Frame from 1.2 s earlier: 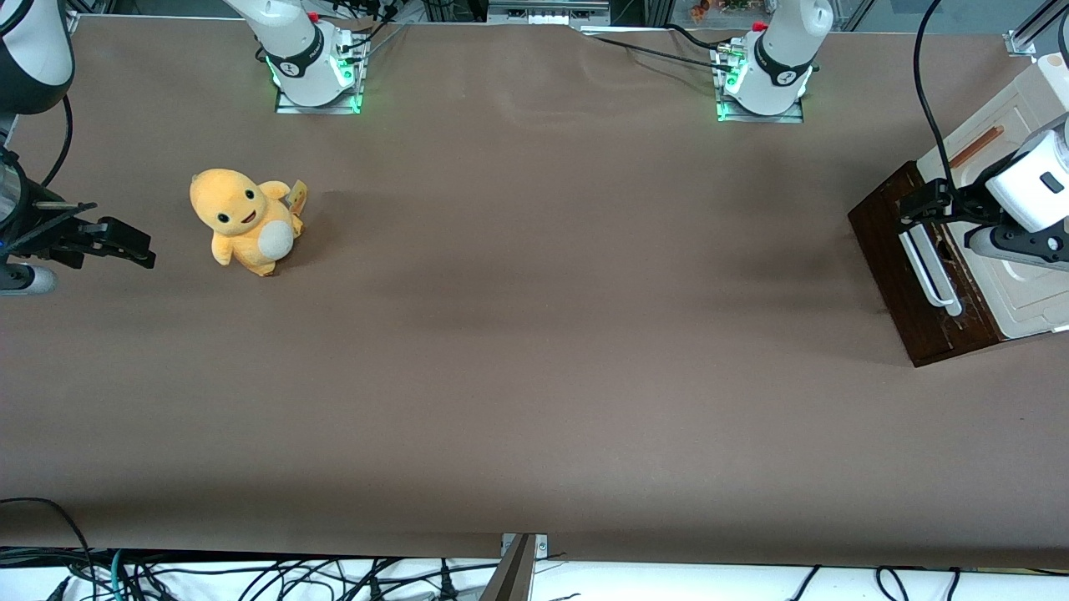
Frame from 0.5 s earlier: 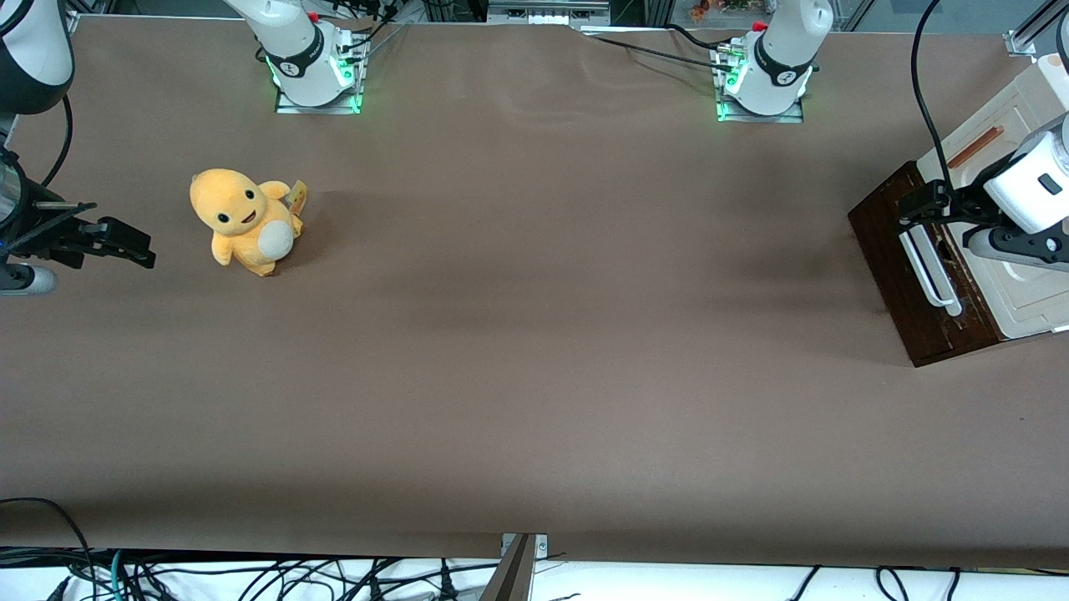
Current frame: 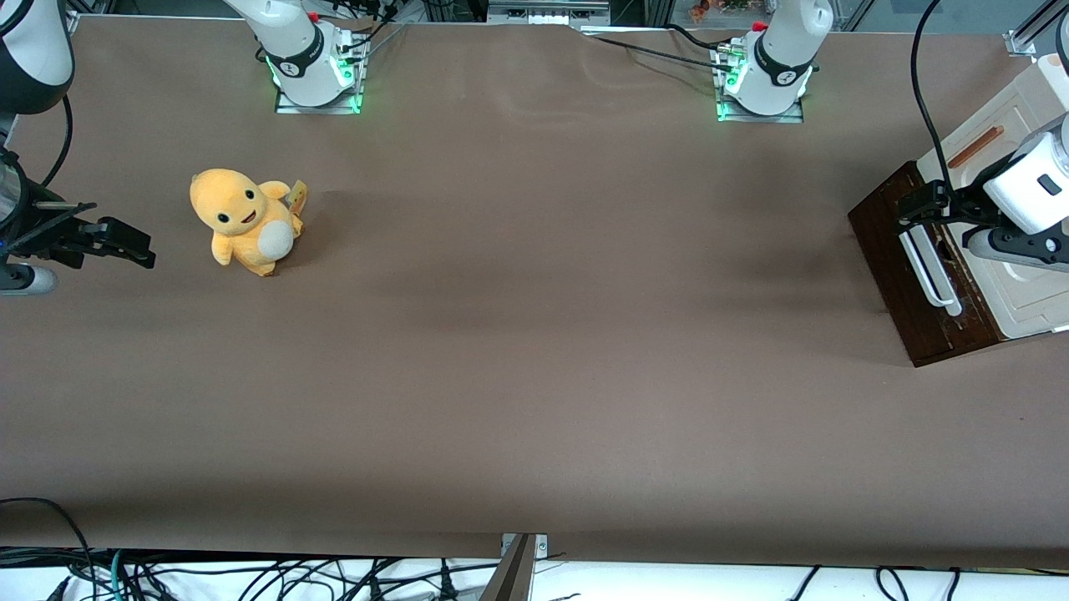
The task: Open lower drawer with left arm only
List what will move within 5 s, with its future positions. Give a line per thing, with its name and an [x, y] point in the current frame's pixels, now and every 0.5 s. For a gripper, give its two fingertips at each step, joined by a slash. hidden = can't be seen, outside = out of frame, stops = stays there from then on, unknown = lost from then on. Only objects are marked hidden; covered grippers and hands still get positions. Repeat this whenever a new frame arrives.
dark wooden drawer with white handle: [959, 265] [959, 265] [959, 265] [959, 265] [959, 265] [959, 265] [959, 265] [959, 265] [957, 265] [948, 266] [932, 268]
gripper: [897, 229]/[961, 240] [896, 230]/[960, 241] [894, 228]/[958, 239] [878, 244]/[938, 243] [826, 285]/[883, 273] [863, 290]/[914, 280] [894, 284]/[941, 276] [915, 276]/[936, 273] [923, 274]/[934, 272] [913, 277]/[924, 275] [888, 281]/[899, 279]

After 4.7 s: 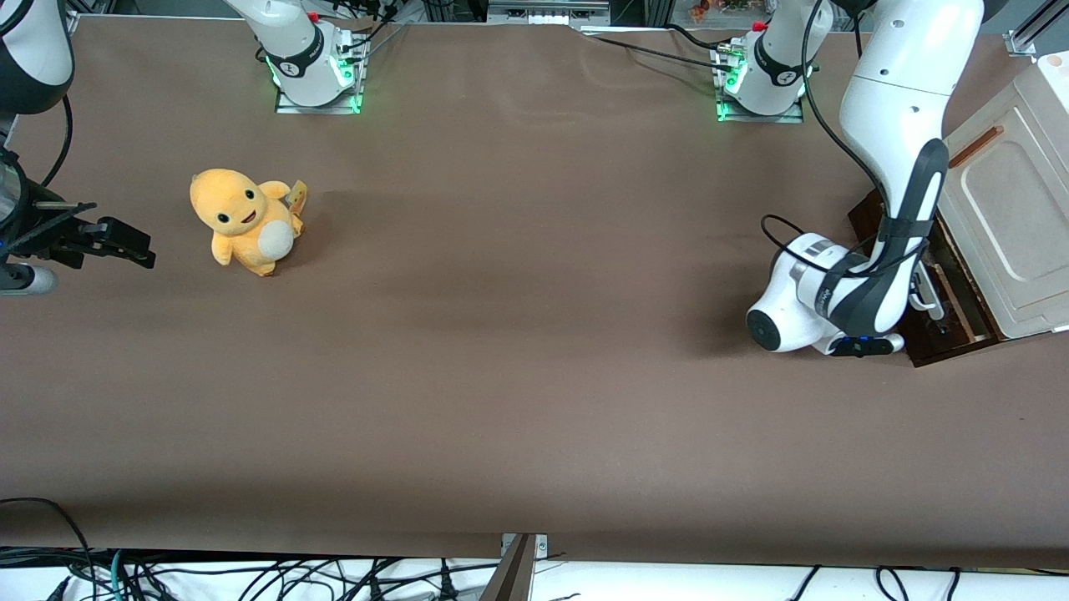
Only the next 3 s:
dark wooden drawer with white handle: [944, 267] [926, 269] [917, 269] stops
gripper: [905, 279]/[916, 277] [883, 282]/[894, 280] [874, 283]/[886, 281] [855, 283]/[884, 280] [807, 306]/[859, 294] [828, 311]/[885, 301] [881, 276]/[945, 285]

